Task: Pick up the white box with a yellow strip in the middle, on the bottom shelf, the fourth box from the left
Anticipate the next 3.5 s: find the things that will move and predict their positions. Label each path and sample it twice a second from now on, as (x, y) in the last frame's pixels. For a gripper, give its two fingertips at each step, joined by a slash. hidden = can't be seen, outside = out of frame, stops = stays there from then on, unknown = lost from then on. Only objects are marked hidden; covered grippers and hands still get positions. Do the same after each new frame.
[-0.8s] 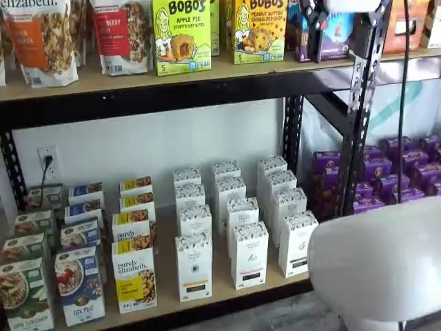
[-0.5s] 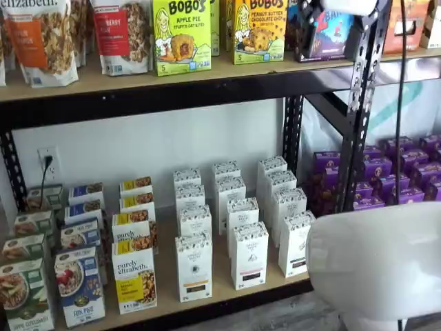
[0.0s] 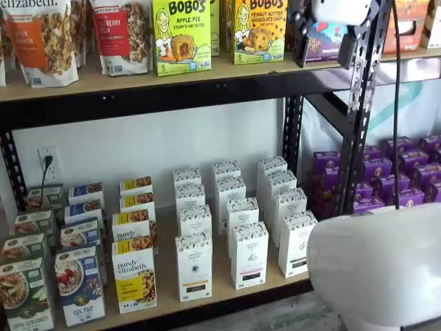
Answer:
gripper: (300, 61)/(341, 63) (289, 90)/(329, 88) (278, 126)/(315, 122) (260, 163)/(294, 158) (244, 188)/(276, 182) (233, 199)/(263, 193) (220, 212)/(249, 206) (211, 229)/(239, 224)

